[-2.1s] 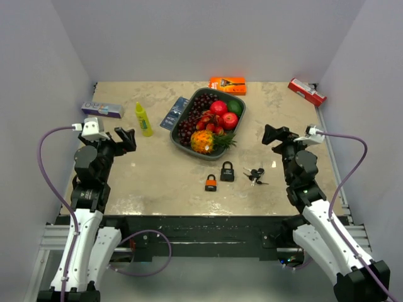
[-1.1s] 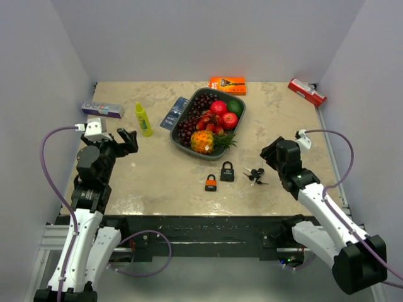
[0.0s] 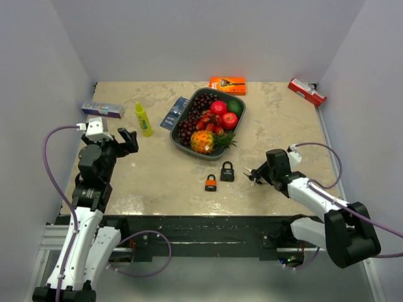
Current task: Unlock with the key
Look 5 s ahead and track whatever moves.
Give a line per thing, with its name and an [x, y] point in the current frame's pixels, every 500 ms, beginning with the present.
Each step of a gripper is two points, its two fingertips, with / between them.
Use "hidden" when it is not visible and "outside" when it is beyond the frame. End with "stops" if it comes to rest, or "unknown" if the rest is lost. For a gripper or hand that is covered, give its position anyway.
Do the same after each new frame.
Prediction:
robot's left gripper: [111, 135]/[134, 131] [111, 135]/[134, 132] [111, 135]/[134, 132] [111, 135]/[134, 132] [112, 135]/[135, 132] [113, 135]/[136, 132] [114, 135]/[137, 132] [115, 135]/[138, 133] [115, 135]/[138, 133] [116, 135]/[139, 133] [125, 134]/[147, 135]
robot's right gripper: [260, 168]/[265, 173] [258, 167]/[264, 172] [261, 169]/[262, 170] [264, 165]/[264, 165] [264, 167]/[264, 167] [255, 169]/[263, 173] [249, 167]/[258, 170] [249, 170]/[259, 172] [250, 170]/[256, 171] [250, 165]/[256, 166] [251, 150]/[257, 150]

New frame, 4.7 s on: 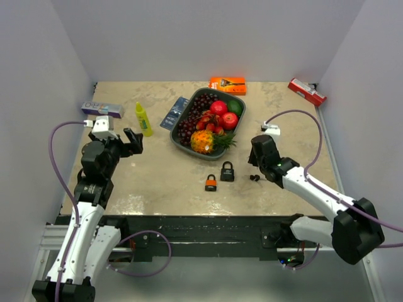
large bunch of black-headed keys: [253, 161] hidden [207, 153] [204, 153] [203, 154] [205, 155] [204, 154] [200, 156] [198, 162] [202, 171] [203, 175]
robot's left gripper: [119, 135]/[141, 134] [139, 134]/[158, 140] [170, 142]/[178, 159] [184, 145]/[191, 159] [197, 152]/[202, 166] [202, 157]/[204, 163] [204, 160]/[204, 160] [197, 156]/[197, 156] [194, 165]/[194, 165] [198, 175]/[198, 175] [198, 177]/[198, 177]
robot's right gripper: [253, 154]/[259, 155] [238, 147]/[243, 146] [210, 150]/[213, 148] [203, 150]/[205, 147] [203, 150]/[205, 147] [203, 150]/[206, 148] [204, 150]/[207, 148] [208, 151]/[212, 149] [206, 160]/[213, 152] [203, 166]/[206, 161] [200, 170]/[202, 166]

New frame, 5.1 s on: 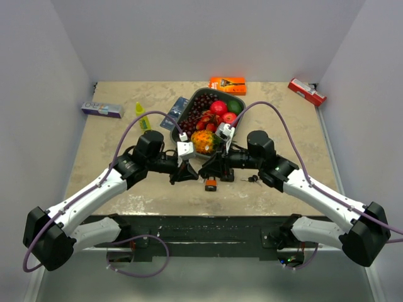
large bunch of black-headed keys: [203, 176] [204, 177] [203, 177] [205, 176] [205, 160] [203, 158] [201, 158] [203, 157] [202, 157] [200, 158] [200, 160]
robot's left gripper: [198, 177]/[198, 177] [198, 177]/[198, 177] [198, 178]/[198, 178] [192, 155]/[199, 169] [187, 150]/[196, 149] [189, 154]/[196, 145] [191, 155]/[197, 145] [178, 144]/[184, 145] [191, 150]/[193, 157] [193, 149]/[194, 155] [194, 150]/[194, 152]
robot's right gripper: [200, 170]/[202, 167] [200, 172]/[202, 169] [201, 171]/[201, 171] [204, 169]/[204, 169] [204, 153]/[204, 153] [200, 152]/[200, 152] [199, 152]/[199, 152] [205, 151]/[205, 151] [206, 150]/[206, 150] [203, 151]/[203, 151] [203, 153]/[203, 153]

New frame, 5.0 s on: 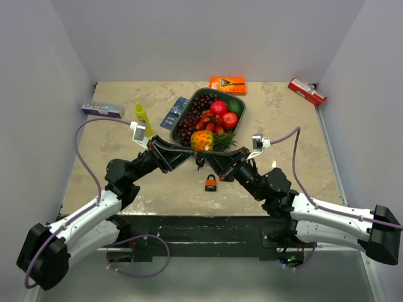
large bunch of black-headed keys: [200, 160] [202, 165] [203, 183] [200, 196] [199, 203] [199, 204] [198, 204] [198, 204] [209, 191] [236, 158] [253, 148]
robot's left gripper: [194, 150]/[194, 151] [195, 155]/[195, 155] [200, 174]/[200, 174] [196, 188]/[196, 188] [196, 190]/[196, 190] [196, 191]/[196, 191] [196, 192]/[196, 192] [196, 192]/[196, 192] [194, 161]/[201, 177] [194, 168]/[208, 175] [217, 176]/[233, 183]
robot's right gripper: [203, 153]/[203, 153] [204, 156]/[206, 155] [208, 173]/[213, 166] [201, 201]/[204, 194] [198, 202]/[200, 197] [196, 201]/[198, 198] [195, 202]/[196, 200] [196, 201]/[196, 201] [202, 191]/[202, 191] [237, 153]/[237, 153] [254, 142]/[254, 142]

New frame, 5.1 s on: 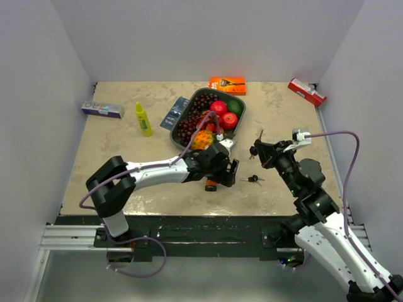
large bunch of black-headed keys: [256, 147] [262, 148] [264, 149] [264, 150] [267, 152] [266, 151] [257, 152] [217, 167] [195, 170] [191, 167] [190, 164]
black padlock: [227, 172] hidden hidden hidden hidden hidden hidden [200, 136] [193, 136] [193, 138] [193, 140]
robot's left gripper: [218, 175]/[234, 182] [221, 173]/[237, 180] [221, 171]/[237, 178] [222, 173]/[235, 179] [224, 178]/[237, 186] [231, 168]/[243, 176] [218, 146]/[231, 152] [191, 139]/[205, 142] [185, 137]/[198, 139] [187, 139]/[199, 142] [188, 140]/[201, 143]
robot's right gripper: [256, 142]/[256, 142] [264, 144]/[264, 144] [264, 144]/[264, 144] [265, 144]/[265, 144] [268, 148]/[268, 148] [270, 146]/[270, 146] [259, 146]/[259, 146] [216, 163]/[216, 163] [193, 167]/[193, 167] [186, 167]/[186, 167] [189, 160]/[189, 160]

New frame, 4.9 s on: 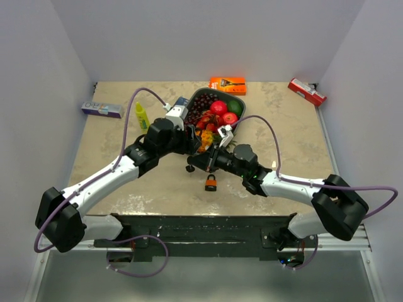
large bunch of black-headed keys: [190, 164] [191, 164] [191, 166] [192, 165] [191, 163] [191, 161] [192, 159] [192, 158] [195, 153] [197, 151] [199, 150]
black padlock: [193, 140] [194, 140] [194, 140] [194, 140] [194, 139] [194, 138] [195, 137] [196, 136] [197, 134] [199, 133] [201, 131]
robot's left gripper: [188, 140]/[201, 142] [189, 141]/[201, 143] [189, 141]/[201, 143] [189, 141]/[201, 143] [189, 140]/[202, 143] [190, 137]/[202, 139] [191, 136]/[204, 139] [191, 135]/[204, 138] [193, 133]/[206, 136] [195, 132]/[208, 135] [198, 131]/[210, 134]
robot's right gripper: [188, 161]/[188, 161] [189, 161]/[189, 161] [190, 162]/[190, 162] [191, 161]/[191, 161] [190, 159]/[190, 159] [191, 155]/[191, 155] [192, 154]/[192, 154] [192, 152]/[192, 152] [195, 145]/[195, 145] [196, 142]/[196, 142] [199, 140]/[199, 140]

